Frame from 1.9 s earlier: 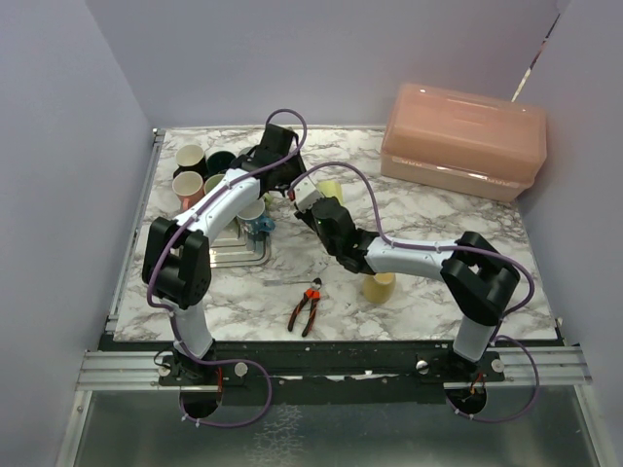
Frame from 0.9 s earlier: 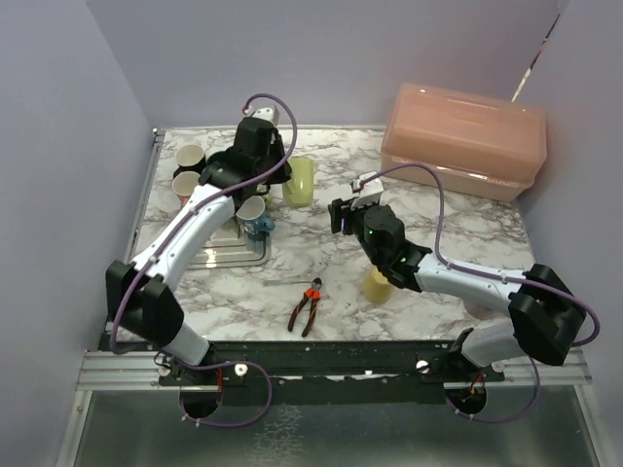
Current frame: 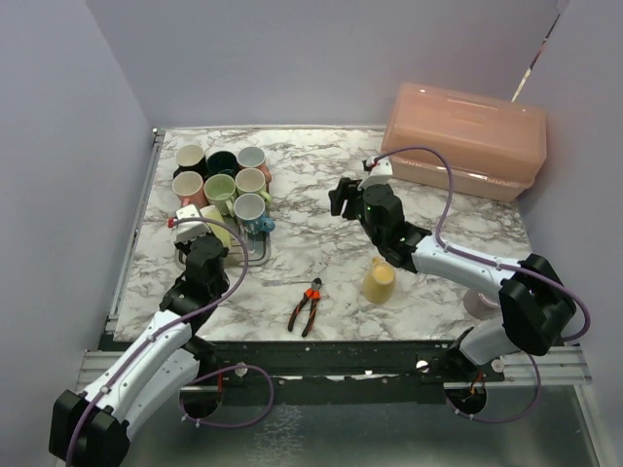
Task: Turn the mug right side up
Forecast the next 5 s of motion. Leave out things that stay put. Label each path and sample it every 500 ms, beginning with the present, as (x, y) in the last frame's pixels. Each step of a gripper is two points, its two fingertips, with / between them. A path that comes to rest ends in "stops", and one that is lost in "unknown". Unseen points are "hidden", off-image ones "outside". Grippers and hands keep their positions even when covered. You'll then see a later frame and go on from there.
robot's left gripper: (201, 229)/(205, 227) (208, 231)/(212, 230) (211, 227)/(214, 226) (213, 228)/(217, 226) (217, 228)/(220, 226) (214, 228)/(218, 227) (213, 231)/(217, 230) (213, 229)/(217, 229) (218, 228)/(222, 228) (219, 227)/(223, 227) (220, 223)/(223, 224)
robot's right gripper: (332, 191)/(353, 190) (337, 188)/(358, 188) (338, 189)/(358, 189) (333, 189)/(354, 189) (290, 179)/(309, 175) (245, 194)/(264, 188) (232, 209)/(250, 203) (224, 216)/(240, 211) (227, 218)/(240, 214) (229, 218)/(242, 215) (233, 216)/(242, 217)

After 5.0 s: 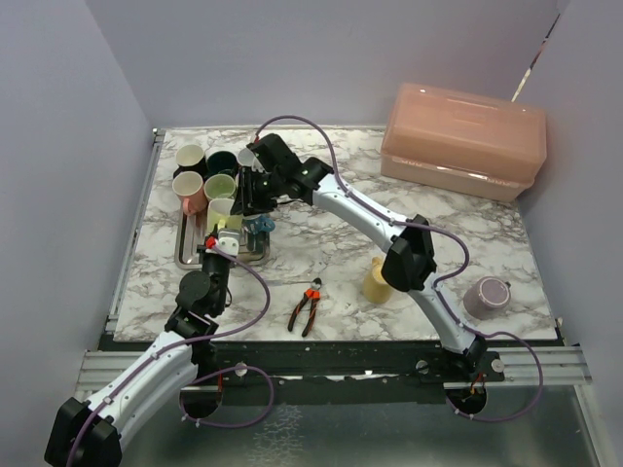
pale green mug: (223, 219) (220, 216) (218, 218) (216, 219) (215, 219) (217, 216) (219, 214) (225, 217) (230, 224) (233, 231) (230, 231)
robot's left gripper: (220, 224)/(224, 224) (218, 221)/(222, 222) (224, 224)/(228, 225) (222, 229)/(226, 230) (222, 229)/(231, 232) (224, 231)/(238, 238) (217, 233)/(242, 244) (190, 215)/(223, 217) (216, 205)/(241, 201) (203, 232)/(220, 225) (210, 234)/(215, 232)
robot's right gripper: (232, 216)/(242, 216) (228, 216)/(238, 221) (237, 220)/(237, 220) (234, 222)/(234, 222) (235, 222)/(235, 222) (237, 223)/(237, 223) (238, 220)/(238, 220) (242, 220)/(242, 220) (243, 227)/(243, 227) stops

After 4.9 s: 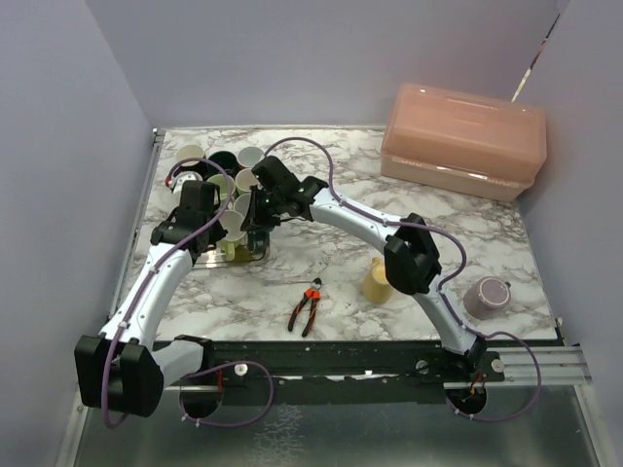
pale green mug: (232, 231) (225, 234) (217, 239) (218, 226) (218, 219) stops
yellow mug: (379, 282) (379, 282) (379, 282) (379, 282) (379, 282) (379, 282) (379, 282) (379, 282) (366, 283) (360, 283) (359, 282)
robot's left gripper: (210, 233)/(216, 231) (209, 238)/(209, 238) (199, 246)/(200, 245) (204, 230)/(205, 229) (203, 226)/(206, 224) (196, 231)/(213, 218) (181, 217)/(212, 202) (186, 212)/(217, 199) (214, 205)/(242, 195) (233, 207)/(261, 200) (240, 205)/(267, 199)
robot's right gripper: (243, 230)/(243, 230) (237, 232)/(237, 232) (226, 209)/(240, 210) (270, 189)/(286, 189) (301, 190)/(318, 190) (317, 200)/(340, 199) (350, 240)/(380, 235) (363, 273)/(394, 268) (356, 270)/(376, 267) (346, 257)/(349, 256) (342, 264)/(354, 260)

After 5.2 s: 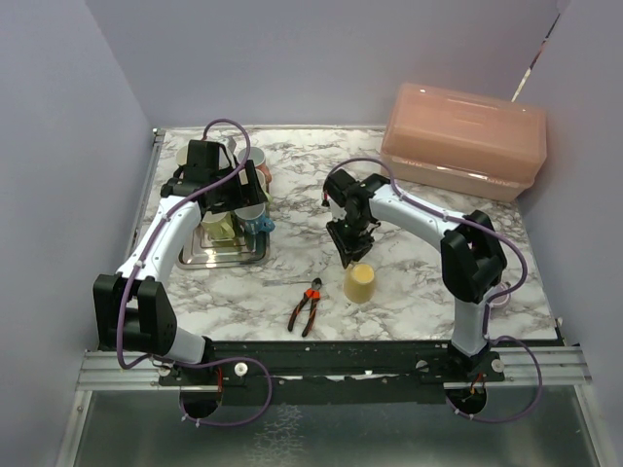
yellow mug: (359, 282) (358, 286) (357, 281) (351, 248) (345, 241) (338, 234) (331, 228) (331, 228) (328, 226) (315, 210) (282, 190)
robot's left gripper: (239, 205)/(267, 199) (238, 205)/(266, 198) (240, 205)/(267, 197) (261, 208)/(286, 197) (303, 215)/(325, 201) (313, 209)/(332, 198) (317, 213)/(325, 209) (319, 211)/(322, 209) (318, 208)/(321, 207) (312, 200)/(315, 200) (279, 175)/(283, 176)
robot's right gripper: (344, 267)/(352, 263) (346, 273)/(349, 271) (347, 266)/(347, 266) (343, 235)/(344, 235) (335, 212)/(335, 212) (329, 212)/(330, 212) (322, 215)/(322, 214) (320, 217)/(320, 217) (314, 228)/(325, 220) (343, 213)/(356, 210) (331, 172)/(346, 174)

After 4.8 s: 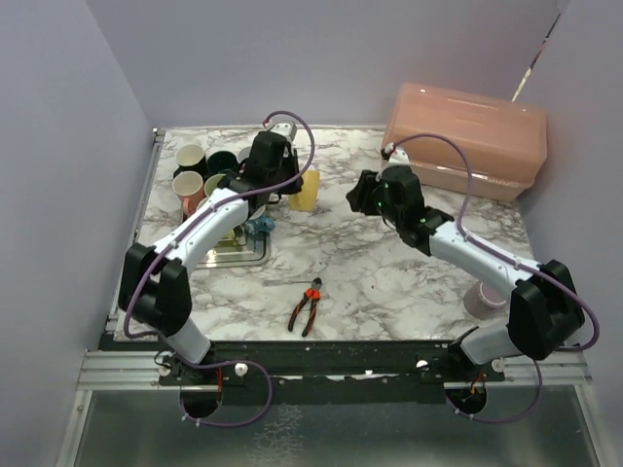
yellow mug: (304, 191) (248, 188) (168, 213) (168, 215) (168, 216) (196, 222) (222, 227) (235, 221) (245, 216) (246, 208) (251, 196)
robot's left gripper: (298, 181)/(302, 181) (233, 175)/(238, 174) (165, 199)/(168, 196) (154, 229)/(157, 226) (162, 217)/(166, 214) (184, 212)/(188, 211) (218, 212)/(222, 213) (235, 211)/(239, 213) (241, 203)/(244, 206) (239, 201)/(246, 206) (236, 200)/(245, 205)
robot's right gripper: (347, 195)/(361, 195) (322, 174)/(337, 176) (323, 185)/(338, 187) (323, 186)/(338, 187) (284, 184)/(299, 181) (227, 194)/(244, 188) (234, 199)/(251, 200) (246, 209)/(259, 210) (254, 211)/(261, 213) (259, 207)/(259, 207) (267, 191)/(267, 191)

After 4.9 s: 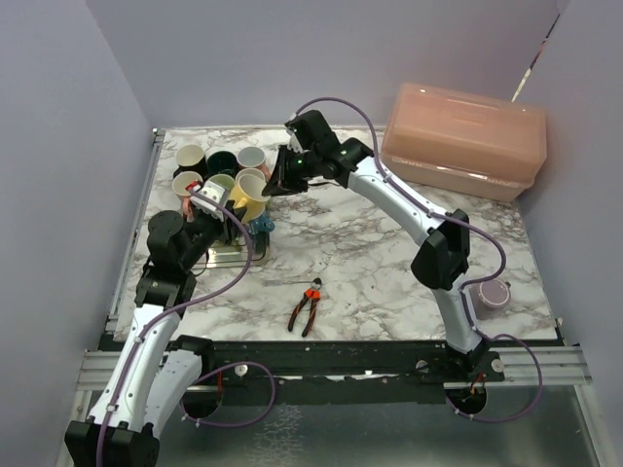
yellow mug: (250, 197) (255, 188) (266, 186) (273, 191) (275, 192) (275, 192) (267, 188) (216, 178) (154, 208) (170, 218) (181, 222)
robot's left gripper: (235, 201)/(245, 206) (245, 205)/(250, 208) (260, 206)/(269, 212) (265, 206)/(268, 208) (267, 205)/(272, 208) (269, 207)/(271, 208) (262, 203)/(265, 205) (210, 192)/(213, 192) (166, 225)/(169, 223) (181, 237)/(184, 236) (191, 240)/(194, 239)
robot's right gripper: (266, 194)/(266, 194) (272, 182)/(272, 182) (281, 182)/(281, 182) (289, 187)/(289, 187) (292, 185)/(292, 185) (293, 186)/(293, 186) (282, 166)/(301, 167) (311, 156)/(329, 161) (317, 164)/(334, 170) (330, 175)/(347, 182) (336, 180)/(352, 187)

